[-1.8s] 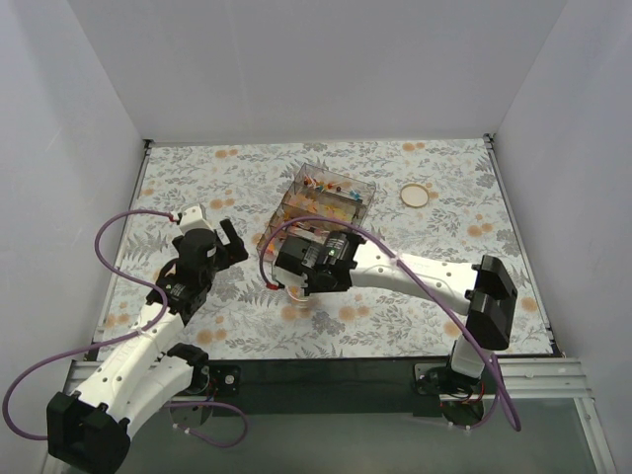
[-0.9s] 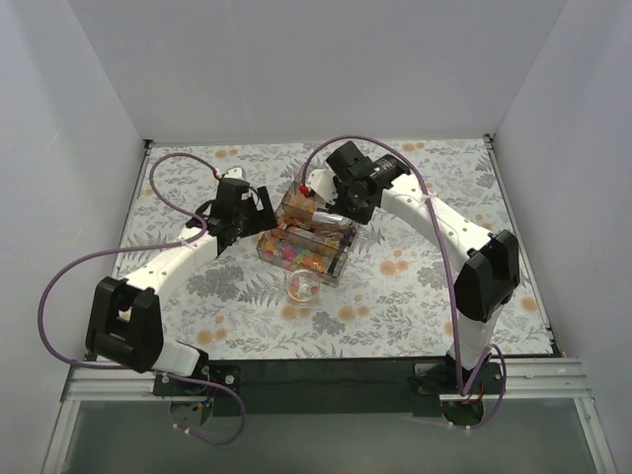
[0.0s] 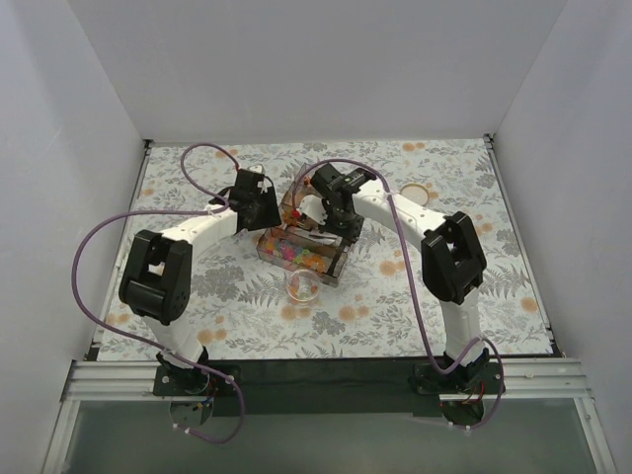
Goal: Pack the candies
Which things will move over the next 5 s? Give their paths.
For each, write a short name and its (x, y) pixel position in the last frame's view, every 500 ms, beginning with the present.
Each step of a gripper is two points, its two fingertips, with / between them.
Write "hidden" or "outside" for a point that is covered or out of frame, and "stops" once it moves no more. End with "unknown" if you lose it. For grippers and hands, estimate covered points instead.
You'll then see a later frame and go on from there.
metal scoop: (320, 237) (309, 233) (308, 232) (308, 232) (309, 234) (306, 233) (305, 231) (308, 228) (311, 229) (306, 228) (306, 230)
robot's right gripper: (352, 241)/(353, 240) (333, 234)/(333, 233) (331, 239)/(331, 237) (333, 237)/(333, 236) (340, 237)/(340, 236) (333, 234)/(333, 233) (328, 237)/(328, 236) (322, 232)/(323, 231) (334, 233)/(335, 232) (328, 231)/(328, 230) (324, 236)/(324, 235)

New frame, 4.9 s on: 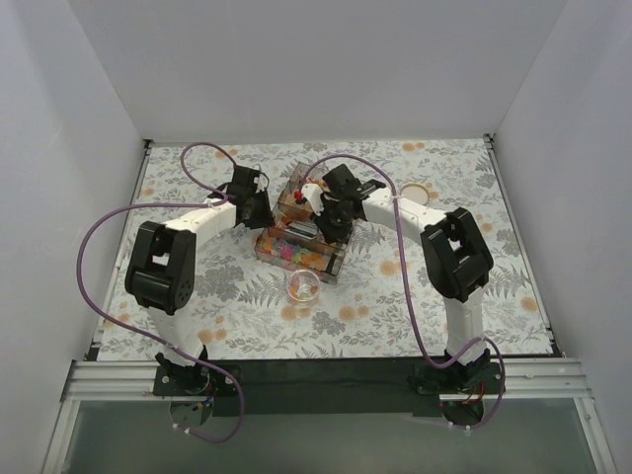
metal scoop: (306, 230) (305, 231) (308, 232) (314, 233) (319, 234) (320, 234) (314, 233) (309, 230) (308, 227) stops
robot's right gripper: (326, 241)/(326, 240) (321, 244)/(322, 243) (322, 233)/(323, 233) (340, 242)/(341, 241) (347, 242)/(348, 241) (345, 245)/(346, 244) (331, 238)/(332, 236) (329, 240)/(330, 239) (323, 235)/(324, 234) (321, 231)/(322, 229) (319, 230)/(319, 229)

